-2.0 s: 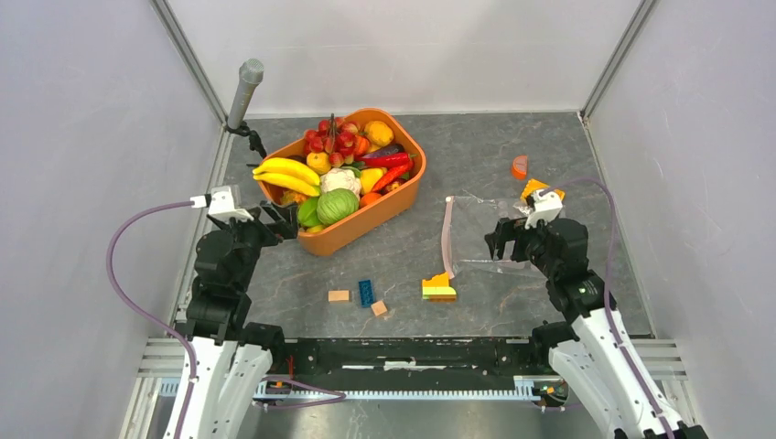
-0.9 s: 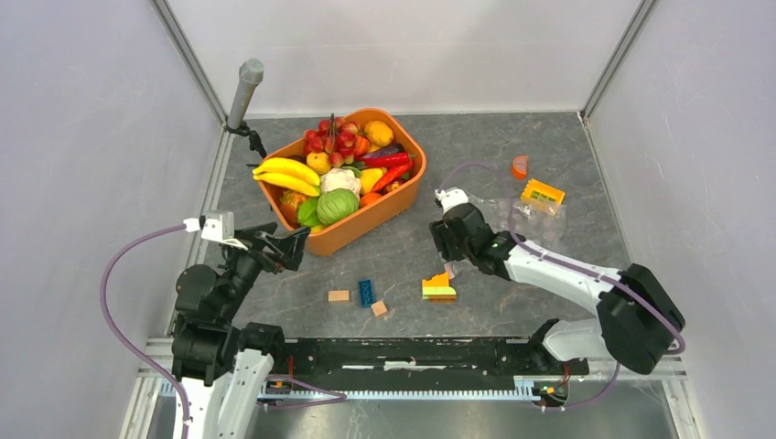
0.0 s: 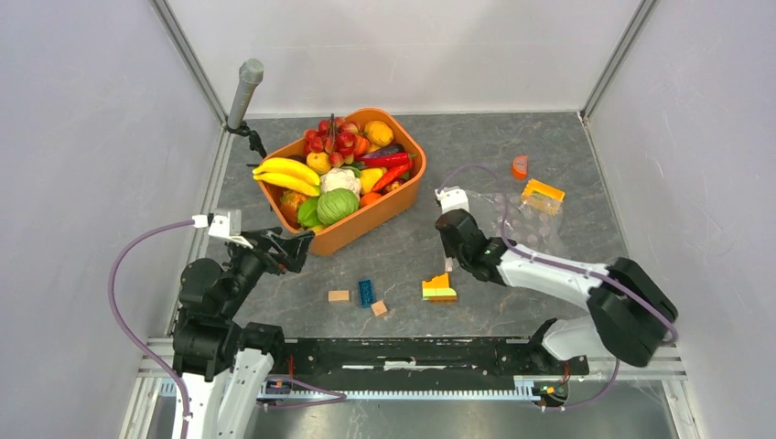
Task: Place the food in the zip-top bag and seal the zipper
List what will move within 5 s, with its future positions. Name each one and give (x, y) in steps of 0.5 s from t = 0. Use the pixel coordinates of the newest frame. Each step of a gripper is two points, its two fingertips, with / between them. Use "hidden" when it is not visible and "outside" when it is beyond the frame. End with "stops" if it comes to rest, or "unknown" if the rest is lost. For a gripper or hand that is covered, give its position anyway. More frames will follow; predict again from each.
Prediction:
clear zip-top bag: (503, 232) (504, 230) (502, 228) (501, 228) (500, 228) (498, 229) (497, 229) (491, 228) (487, 228) stops
robot's left gripper: (282, 227)/(312, 230) (327, 228)/(348, 237) (401, 256)/(421, 270) (430, 241)/(448, 247) (444, 238)/(453, 240) (450, 238)/(450, 238) stops
robot's right gripper: (452, 235)/(452, 235) (460, 236)/(460, 236) (461, 234)/(461, 234) (465, 237)/(465, 237) (464, 239)/(464, 239) (462, 234)/(482, 231) (465, 216)/(489, 212) (455, 221)/(478, 215) (456, 224)/(475, 219) (451, 219)/(472, 214) (455, 215)/(467, 213)

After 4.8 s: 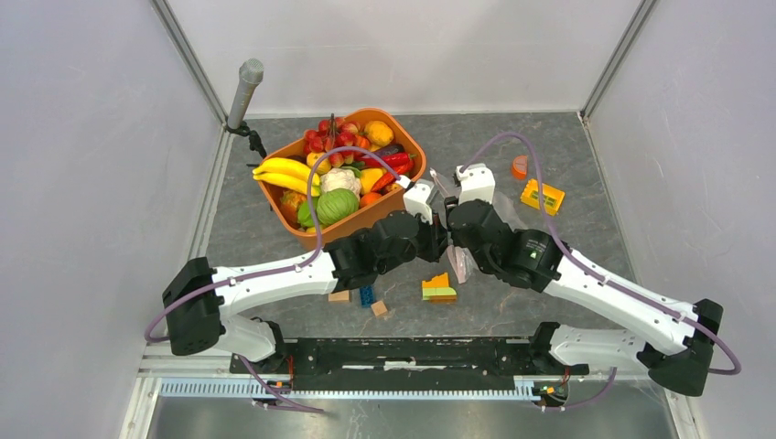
clear zip-top bag: (483, 228) (485, 227) (487, 226) (491, 224) (499, 223) (506, 222) (505, 222) (500, 223) stops
bunch of red fruit: (333, 138) (333, 138) (333, 138) (333, 138) (333, 138) (333, 138) (333, 138) (333, 138) (335, 136) (338, 129) (342, 122)
robot's left gripper: (454, 236)/(454, 236) (454, 236)/(454, 236) (458, 239)/(458, 239) (446, 235)/(446, 235) (429, 228)/(429, 228) (417, 222)/(442, 230) (347, 175)/(382, 179) (320, 136)/(355, 136) (323, 125)/(343, 124) (337, 128)/(337, 128) (331, 109)/(331, 109)
robot's right gripper: (452, 217)/(469, 214) (460, 216)/(469, 213) (470, 212)/(476, 211) (484, 214)/(484, 214) (500, 217)/(500, 217) (487, 214)/(487, 214) (473, 212)/(473, 212) (470, 214)/(470, 214) (467, 218)/(467, 218) stops

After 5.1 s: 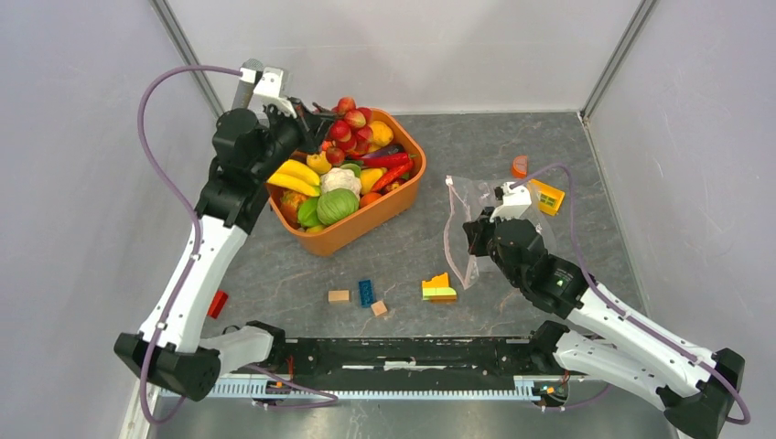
clear zip-top bag: (498, 228) (495, 229) (493, 228) (491, 228) (496, 227) (500, 228) (490, 234) (460, 247) (453, 247) (452, 232) (463, 225)
bunch of red fruit: (348, 130) (405, 210) (429, 235) (435, 237) (429, 232) (427, 233) (428, 228) (432, 217) (442, 241) (461, 258) (476, 254)
robot's left gripper: (334, 116)/(334, 116) (390, 190)/(390, 190) (420, 225)/(420, 225) (420, 214)/(420, 214) (412, 215)/(412, 215) (411, 215)/(411, 215) (420, 213)/(420, 213) (425, 204)/(425, 204) (429, 224)/(435, 229) (407, 204)/(422, 228) (356, 203)/(389, 212)
robot's right gripper: (467, 223)/(467, 223) (463, 224)/(463, 224) (457, 221)/(457, 221) (454, 221)/(454, 221) (455, 220)/(455, 220) (450, 220)/(450, 220) (445, 221)/(445, 221) (438, 221)/(438, 221) (443, 215)/(443, 215) (469, 199)/(469, 199) (489, 194)/(489, 194)

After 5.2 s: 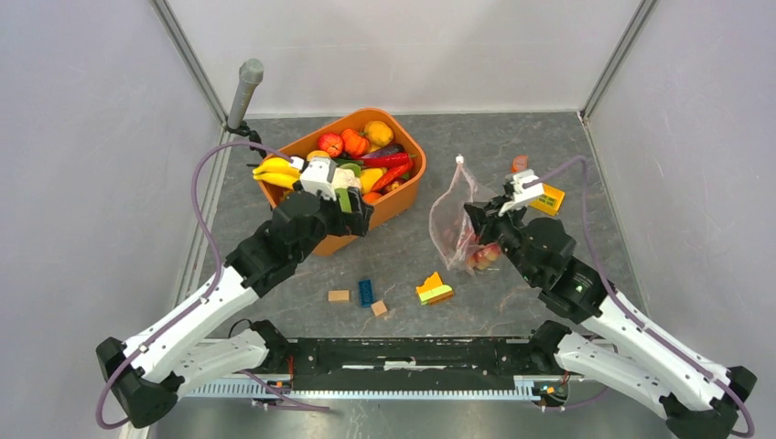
clear zip-top bag: (467, 222) (462, 227) (463, 228) (463, 229) (463, 229) (463, 229) (462, 229) (459, 229) (457, 229) (458, 231) (454, 237)
green cabbage: (337, 205) (337, 205) (337, 205) (337, 205) (341, 198) (370, 195) (397, 203) (413, 216) (427, 227) (442, 237) (461, 261)
robot's left gripper: (336, 201)/(371, 206) (318, 204)/(352, 203) (319, 209)/(351, 207) (328, 211)/(340, 210) (326, 202)/(338, 202) (355, 199)/(365, 203) (405, 218)/(409, 226) (420, 224)/(426, 230) (411, 225)/(420, 231) (417, 224)/(435, 239) (412, 219)/(432, 240)
robot's right gripper: (468, 203)/(468, 203) (461, 210)/(461, 210) (460, 211)/(460, 211) (459, 212)/(459, 212) (459, 212)/(459, 212) (458, 211)/(458, 211) (455, 211)/(455, 211) (458, 212)/(458, 212) (453, 212)/(453, 212) (458, 209)/(458, 209) (461, 209)/(461, 209)

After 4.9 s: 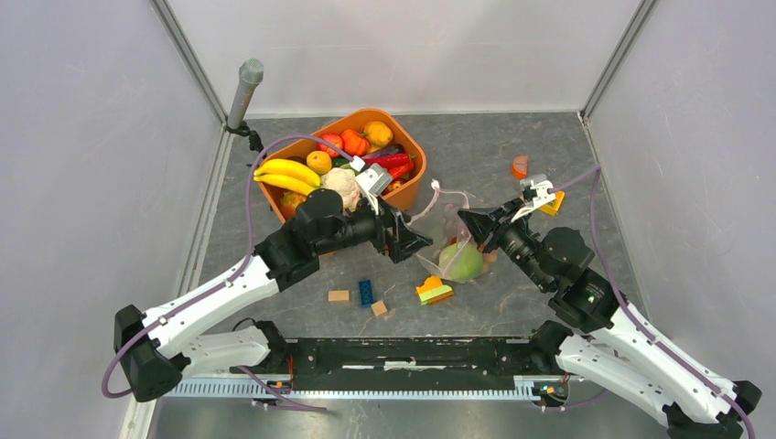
white cauliflower: (341, 186) (341, 186) (341, 186) (341, 186) hidden hidden hidden hidden (358, 180) (361, 179) (381, 195)
robot's left gripper: (412, 219)/(432, 240) (392, 206)/(415, 226) (339, 194)/(373, 195) (337, 179)/(370, 174) (327, 182)/(358, 177) (329, 182)/(352, 181) (341, 184)/(341, 184) (349, 176)/(349, 176) (350, 173)/(350, 173) (348, 172)/(348, 172) (369, 186)/(369, 186)

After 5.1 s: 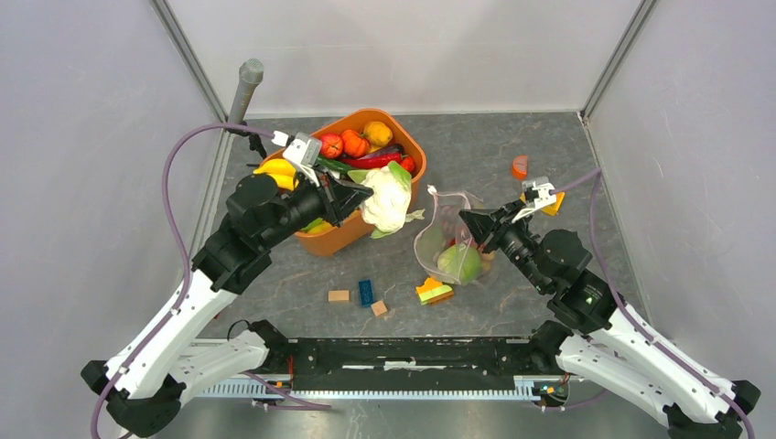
clear zip-top bag: (455, 239) (468, 237) (494, 239) (479, 244) (480, 247) (478, 247) stops
bunch of red fruit: (469, 255) (478, 243) (509, 249) (496, 260) (497, 261) (497, 261) (492, 264) (490, 264) (493, 264) stops
green cabbage: (460, 262) (467, 258) (498, 264) (483, 272) (483, 272) (481, 272) (474, 272) stops
white cauliflower: (386, 199) (395, 210) (409, 212) (420, 223) (432, 228) (433, 233) (420, 226) (429, 232) (430, 228) (437, 231) (439, 235)
robot's left gripper: (371, 189)/(371, 189) (376, 196)/(376, 196) (389, 194)/(389, 194) (404, 210)/(404, 210) (417, 212)/(417, 212) (423, 219)/(423, 219) (408, 216)/(408, 216) (421, 221)/(421, 221) (430, 219)/(430, 219) (443, 228)/(447, 231) (435, 229)/(467, 255)
robot's right gripper: (463, 209)/(463, 209) (488, 199)/(488, 199) (493, 195)/(493, 195) (464, 206)/(464, 206) (464, 209)/(464, 209) (459, 210)/(459, 210) (453, 213)/(453, 213) (451, 213)/(451, 213) (454, 211)/(454, 211) (464, 211)/(464, 211) (471, 214)/(471, 214)

